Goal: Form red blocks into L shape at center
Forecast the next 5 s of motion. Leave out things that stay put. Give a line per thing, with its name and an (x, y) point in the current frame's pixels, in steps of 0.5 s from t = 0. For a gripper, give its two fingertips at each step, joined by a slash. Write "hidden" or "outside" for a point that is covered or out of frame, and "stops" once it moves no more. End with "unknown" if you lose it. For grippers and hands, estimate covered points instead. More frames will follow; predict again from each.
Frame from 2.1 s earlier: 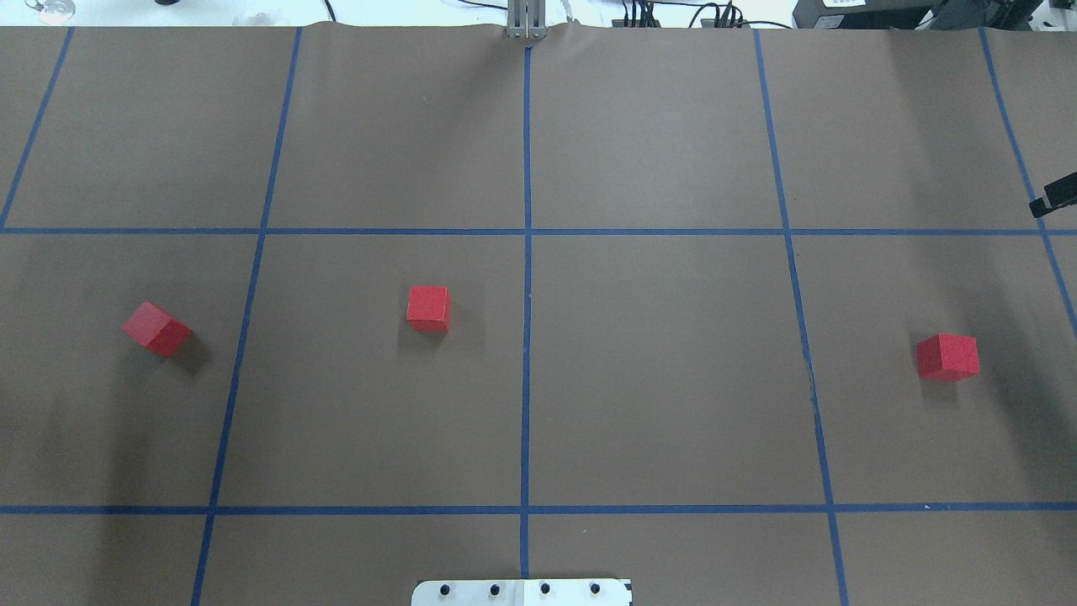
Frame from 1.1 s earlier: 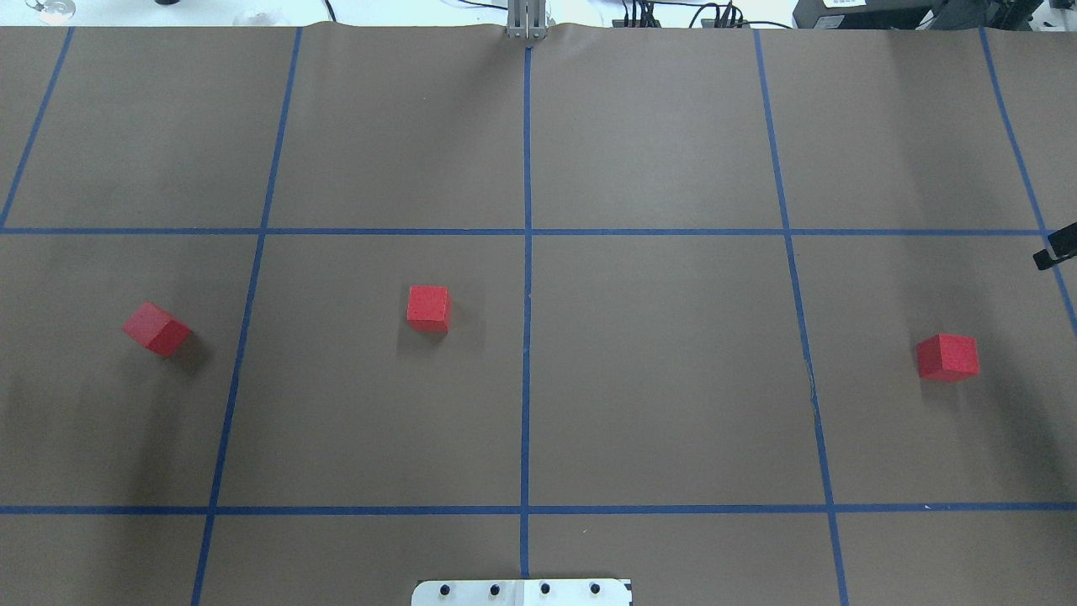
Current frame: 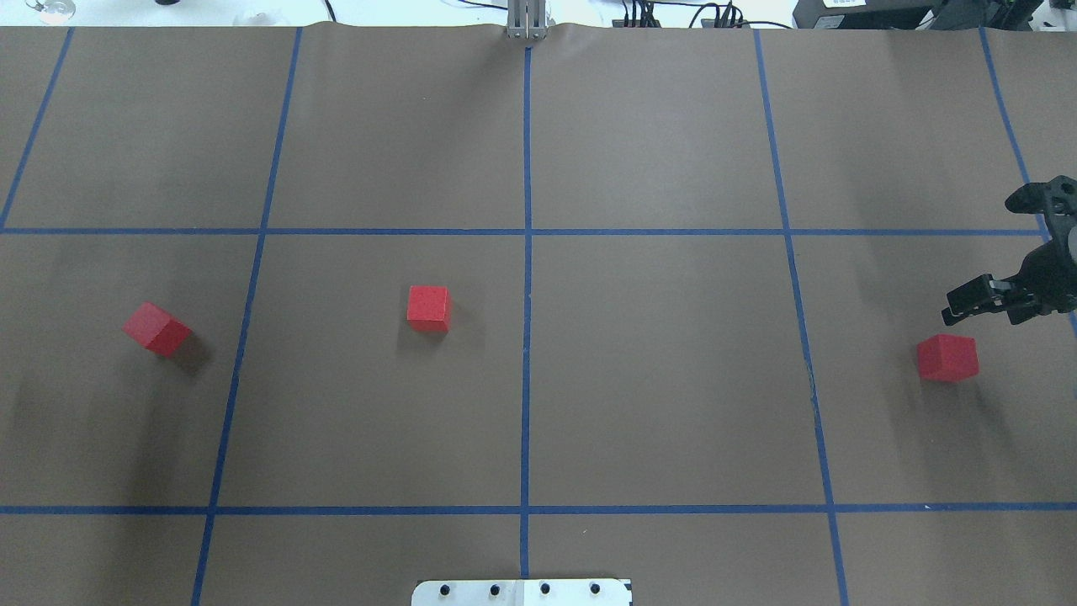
red cube: (947, 357) (947, 357) (947, 357) (947, 357) (939, 353) (882, 341) (746, 321) (623, 337) (557, 360) (529, 366) (524, 370)
robot's right gripper: (948, 319)/(1010, 318) (932, 329)/(995, 327) (932, 340)/(994, 339) (930, 348)/(989, 347) (930, 348)/(966, 348) (877, 322)/(912, 325) (733, 304)/(768, 311) (603, 322)/(640, 330) (541, 348)/(578, 354) (514, 354)/(551, 359) (503, 359)/(546, 364)

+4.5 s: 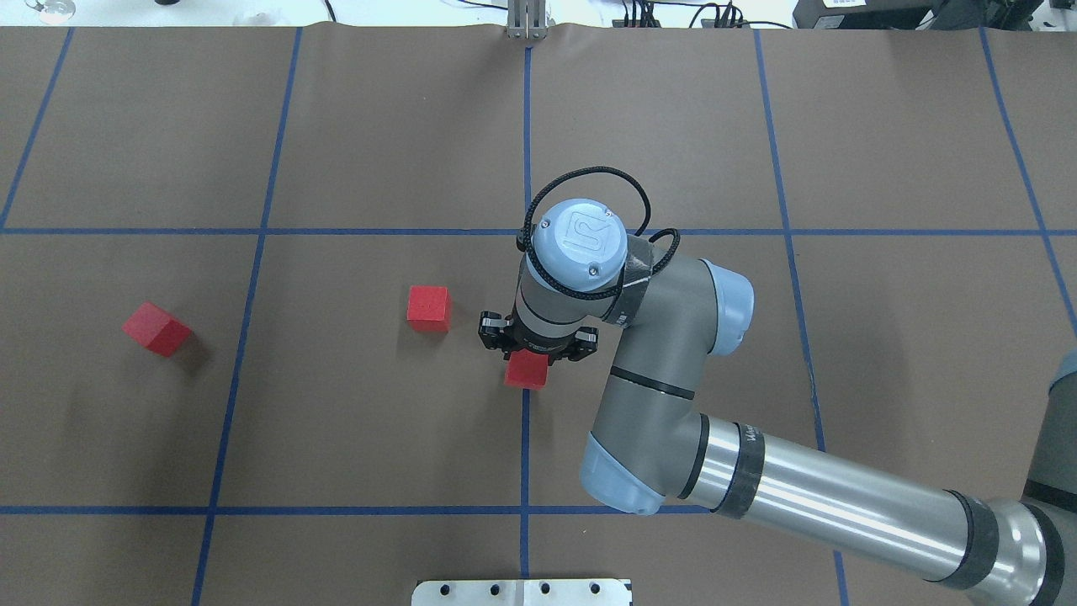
red cube: (429, 308) (429, 308) (429, 308) (429, 308) (429, 308) (429, 308) (429, 308) (430, 309) (448, 303) (501, 280) (519, 298)
robot's left gripper: outside outside outside (80, 263)/(141, 253) (296, 320)/(359, 314) (374, 325)/(436, 323) (394, 322)/(456, 321) (404, 312)/(464, 315) (424, 297)/(463, 300) (485, 272)/(521, 272) (512, 290)/(548, 288)
robot's right gripper: (512, 354)/(549, 359) (502, 360)/(548, 365) (497, 352)/(561, 359) (597, 284)/(663, 297) (724, 263)/(789, 268) (742, 264)/(806, 266) (743, 263)/(807, 266) (745, 265)/(809, 268) (745, 266)/(809, 269) (754, 264)/(818, 266) (764, 265)/(828, 266)

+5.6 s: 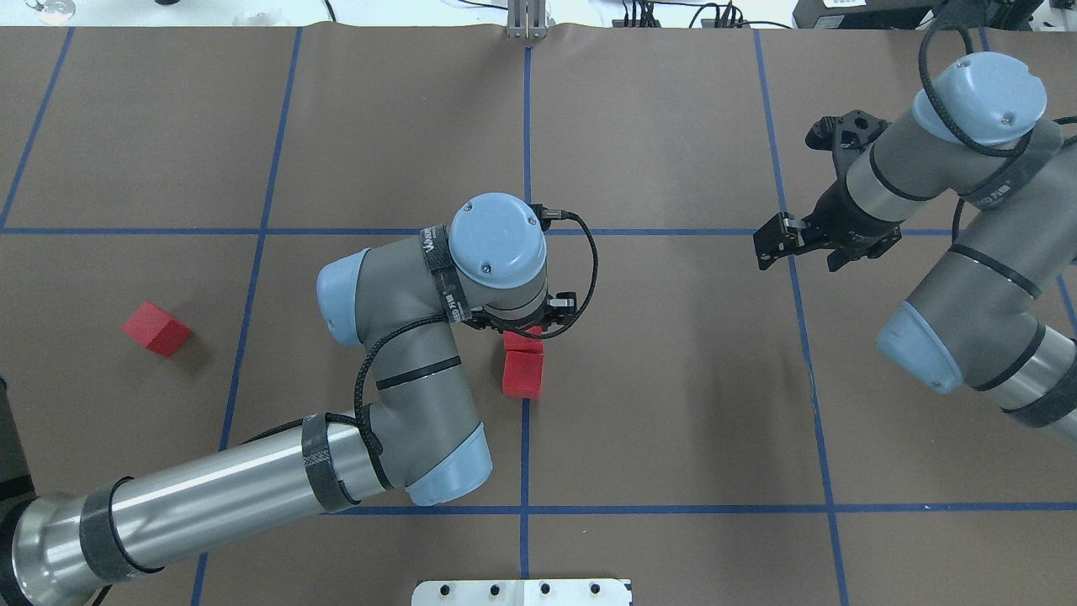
robot's left gripper: (508, 326)/(546, 325) (510, 338)/(548, 337) (509, 341)/(546, 340) (507, 341)/(544, 340) (494, 338)/(553, 337) (467, 323)/(531, 322) (271, 327)/(337, 337) (146, 280)/(205, 315) (133, 293)/(179, 326) (131, 302)/(176, 332) (131, 303)/(176, 333)

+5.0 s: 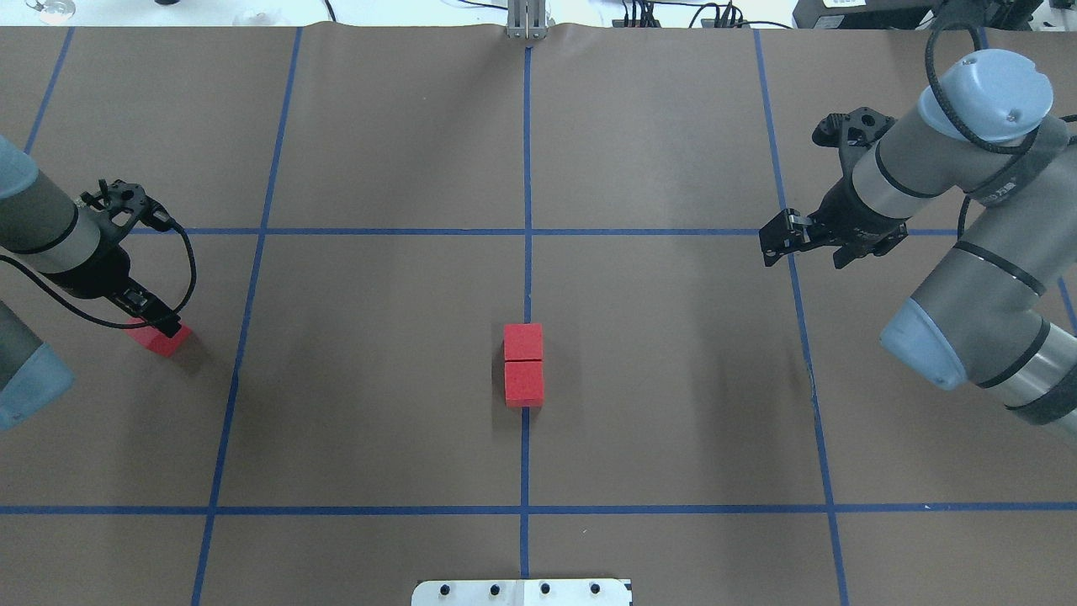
red cube: (158, 332) (161, 327) (164, 322) (167, 317) (189, 298) (223, 289) (337, 307) (439, 323) (454, 326) (469, 329) (475, 332)
robot's left gripper: (131, 303)/(176, 333) (135, 302)/(180, 331) (143, 307)/(177, 330) (159, 298)/(186, 314) (172, 286)/(209, 287) (207, 287)/(244, 270) (331, 331)/(355, 300) (429, 341)/(437, 305) (457, 345)/(459, 310) (463, 349)/(463, 314) (467, 354)/(467, 318)

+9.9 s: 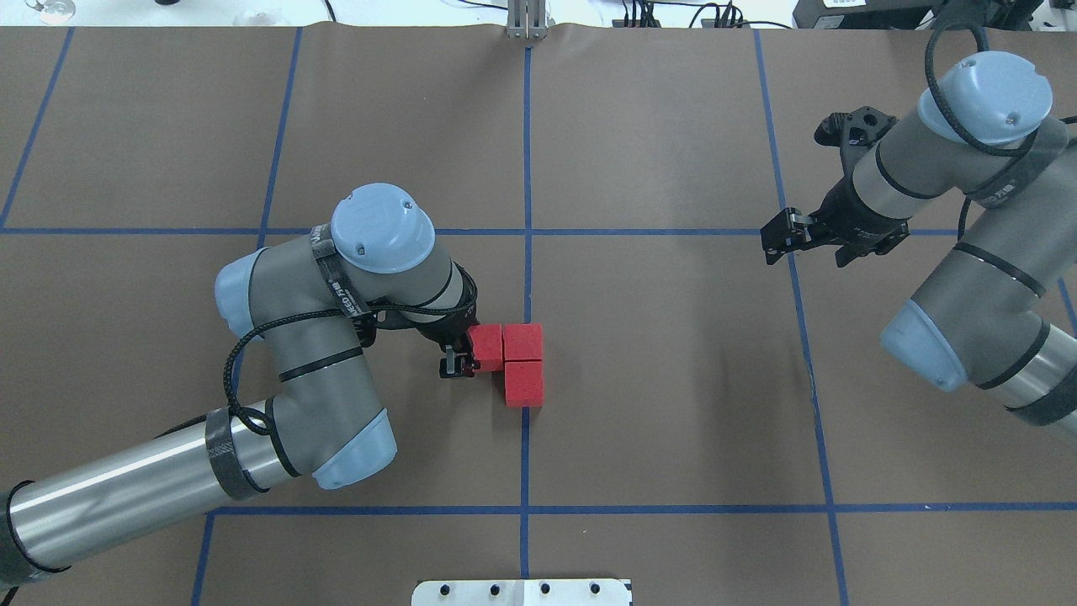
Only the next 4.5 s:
robot's left gripper: (476, 367)/(476, 332) (477, 367)/(477, 332) (480, 362)/(481, 328) (480, 373)/(482, 313) (471, 378)/(473, 316) (425, 388)/(436, 325) (279, 397)/(320, 339) (101, 353)/(167, 315) outside outside
robot's right gripper: (771, 259)/(835, 261) (771, 259)/(835, 261) (770, 259)/(835, 261) (769, 258)/(834, 260) (769, 258)/(834, 260) (771, 258)/(836, 260) (801, 240)/(867, 244) (897, 203)/(965, 209) (1027, 183)/outside outside

